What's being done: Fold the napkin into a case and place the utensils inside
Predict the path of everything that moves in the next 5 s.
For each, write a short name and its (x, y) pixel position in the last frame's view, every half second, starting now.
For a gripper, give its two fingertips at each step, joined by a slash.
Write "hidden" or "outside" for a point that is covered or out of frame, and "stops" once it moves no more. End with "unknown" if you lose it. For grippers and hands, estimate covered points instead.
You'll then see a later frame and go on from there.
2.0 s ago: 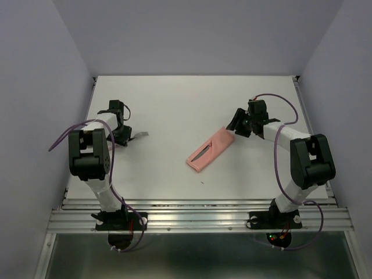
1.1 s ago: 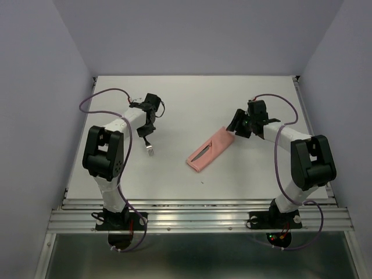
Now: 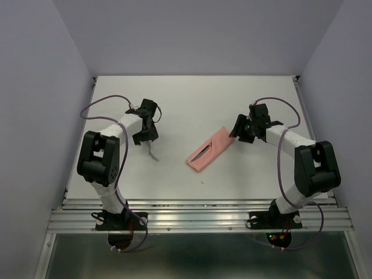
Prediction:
metal fork: (151, 144) (159, 142) (170, 141) (174, 140) (173, 140) (174, 140) (182, 146) (193, 159) (193, 163) (195, 163) (201, 159)
robot's left gripper: (141, 144)/(152, 140) (153, 141)/(153, 141) (177, 136)/(177, 136) (159, 138)/(172, 134) (168, 138)/(180, 138) (172, 138)/(172, 138) (188, 143)/(188, 143) (194, 157)/(194, 157) (196, 162)/(196, 162) (198, 162)/(199, 163) (203, 160)/(203, 160)
robot's right gripper: (229, 136)/(237, 139) (229, 139)/(237, 142) (229, 142)/(238, 146) (230, 143)/(238, 147) (230, 143)/(238, 147) (230, 144)/(239, 148) (234, 135)/(238, 137) (231, 129)/(231, 129) (230, 129)/(230, 129) (228, 130)/(228, 130) (229, 132)/(229, 132)

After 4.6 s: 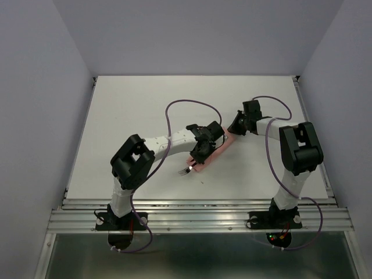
metal fork: (196, 162) (203, 159) (207, 155) stops
robot's left gripper: (199, 162)/(200, 163) (205, 159)/(206, 159) (209, 155)/(210, 156) (208, 151)/(212, 155) (206, 155)/(210, 159) (205, 156)/(209, 159) (203, 159)/(206, 161) (204, 159)/(206, 160) (208, 155)/(209, 157) (204, 153)/(210, 159) (195, 130)/(203, 135)
robot's right gripper: (228, 130)/(228, 130) (229, 132)/(229, 132) (229, 133)/(229, 133) (228, 133)/(228, 133) (228, 133)/(228, 133) (228, 133)/(228, 134) (228, 133)/(228, 134) (228, 133)/(228, 134) (228, 133)/(228, 134) (230, 129)/(238, 135) (248, 113)/(264, 124)

